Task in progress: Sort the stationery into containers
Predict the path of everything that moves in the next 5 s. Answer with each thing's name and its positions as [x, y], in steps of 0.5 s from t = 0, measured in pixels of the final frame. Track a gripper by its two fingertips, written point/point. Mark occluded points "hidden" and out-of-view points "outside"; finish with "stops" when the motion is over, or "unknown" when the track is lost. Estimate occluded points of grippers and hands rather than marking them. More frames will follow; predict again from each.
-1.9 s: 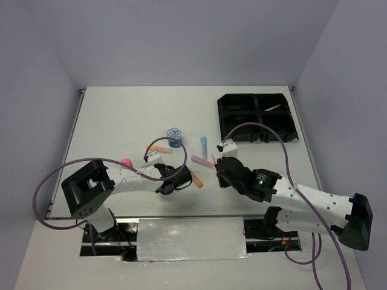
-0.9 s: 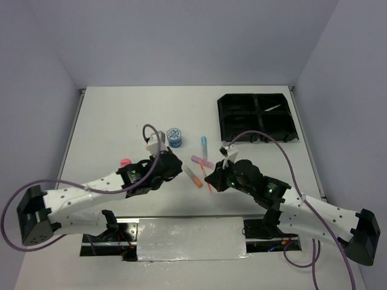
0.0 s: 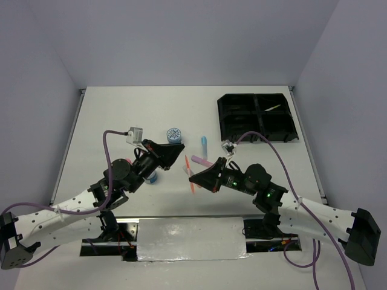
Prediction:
thin orange pen: [190, 174] [186, 174] [187, 173] [187, 172] [188, 170] [187, 168] [186, 164] [184, 159] [183, 154] [181, 153] [194, 125]
robot's left gripper: [182, 144]/[182, 144] [181, 144]/[182, 144] [181, 145]/[182, 145] [182, 145]/[183, 146] [184, 147]/[185, 147] [184, 147]/[184, 147] [181, 143]/[181, 143] [179, 139]/[180, 140] [176, 136]/[176, 136] [176, 136]/[177, 136] [134, 122]/[148, 118]
robot's right gripper: [190, 177]/[190, 177] [186, 177]/[186, 177] [187, 176]/[187, 176] [187, 175]/[187, 175] [187, 171]/[187, 171] [187, 168]/[187, 168] [186, 163]/[186, 163] [184, 158]/[184, 158] [183, 152]/[183, 152] [181, 152]/[181, 152] [195, 127]/[195, 127]

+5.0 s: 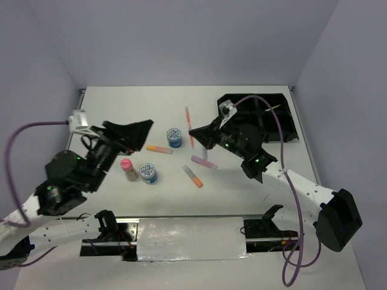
thin orange pen: [190, 127] [266, 84] [270, 99] [273, 101] [273, 100] [272, 104] stops
robot's left gripper: [139, 123]/[152, 120] [128, 162]/[152, 164] [130, 161]/[153, 165] [135, 162]/[157, 168] [136, 162]/[158, 169] [136, 162]/[158, 169] [132, 161]/[154, 166] [102, 162]/[126, 156] stops
robot's right gripper: [191, 130]/[191, 130] [270, 87]/[270, 87] [273, 97]/[273, 97] [274, 99]/[274, 99] [273, 95]/[274, 96] [272, 95]/[275, 98] [256, 92]/[268, 102] [200, 104]/[219, 102] [194, 146]/[210, 140] [199, 152]/[207, 149] [199, 140]/[203, 139]

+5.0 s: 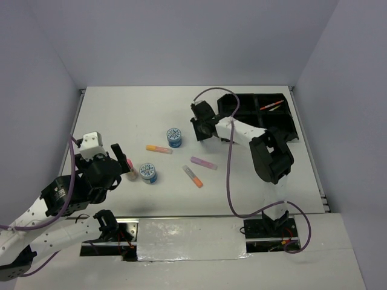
blue highlighter: hidden [234, 97] [241, 96] [240, 110] hidden hidden hidden hidden hidden hidden hidden
purple highlighter: [204, 163] [204, 163] [204, 163] [204, 163] [204, 163] [204, 163] [204, 160] [218, 123] [230, 101] [239, 98] hidden
robot's right gripper: [199, 138]/[202, 137] [233, 97]/[236, 97] [241, 94]/[244, 95] [235, 96]/[247, 103] [194, 123]/[207, 117] [193, 162]/[205, 151] [201, 163]/[205, 159] [196, 137]/[200, 135] [230, 94]/[233, 97] [244, 97]/[246, 101] [228, 91]/[241, 101]

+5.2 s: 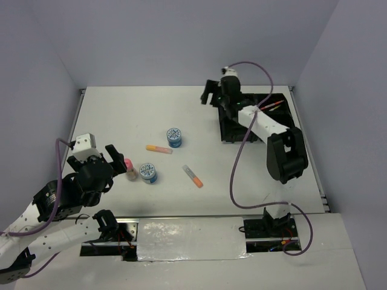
orange and grey highlighter: [193, 176] [193, 176] [193, 176] [193, 173] [213, 124] [236, 95] [237, 105] hidden [235, 111] stops
robot's right gripper: [201, 98]/[217, 100] [182, 158]/[195, 150] [187, 178]/[197, 170] [193, 177]/[194, 176] [205, 128]/[209, 128] [234, 86]/[237, 89] [239, 92]/[244, 99] [213, 91]/[226, 97] [146, 132]/[153, 118] [154, 153]/[158, 140] [153, 157]/[156, 144]

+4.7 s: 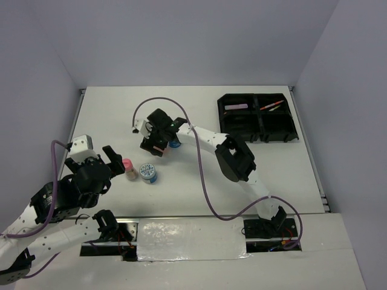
yellow and peach highlighter: [159, 149] [157, 150] [157, 131] [210, 109] [242, 101] [239, 109] [239, 109] [239, 109] [239, 109] [239, 109] hidden
blue jar with patterned lid: [174, 137] [177, 137] [177, 137] [177, 137] [177, 137] [177, 137] [177, 137] [176, 137] [175, 138] [182, 136] [227, 121]
robot's right gripper: [153, 155]/[157, 142] [154, 153]/[155, 151] [152, 143]/[154, 139] [226, 79]/[230, 81] [245, 94]/[248, 97] [240, 94]/[252, 107] [193, 100]/[212, 100] [168, 135]/[184, 127] [170, 139]/[181, 132] [173, 139]/[185, 133] [224, 112]/[239, 112]

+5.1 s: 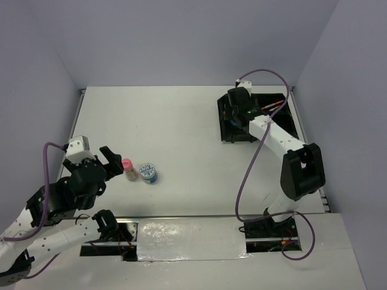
blue jar with patterned lid: [235, 118] [248, 117] [250, 120] [249, 121] [249, 125] [249, 125] [249, 125] [249, 125] [249, 125] [249, 125] hidden
blue jar with patterned lid: [148, 173] [148, 173] [148, 173] [148, 173] [148, 173] [148, 173] [148, 173] [148, 173] [150, 171] [170, 151] [228, 118]
robot's left gripper: [96, 162]/[119, 155] [97, 162]/[119, 155] [97, 162]/[119, 155] [97, 162]/[119, 155] [98, 162]/[121, 155] [97, 162]/[120, 155] [83, 170]/[105, 158] [83, 168]/[105, 157] [87, 166]/[109, 156] stops
robot's right gripper: [231, 114]/[246, 114] [245, 113]/[259, 115] [247, 115]/[261, 117] [245, 117]/[259, 120] [240, 117]/[259, 121] [193, 126]/[211, 122] [148, 169]/[160, 155] [137, 178]/[147, 162] [144, 178]/[151, 165] [171, 141]/[184, 133] [223, 115]/[237, 115]

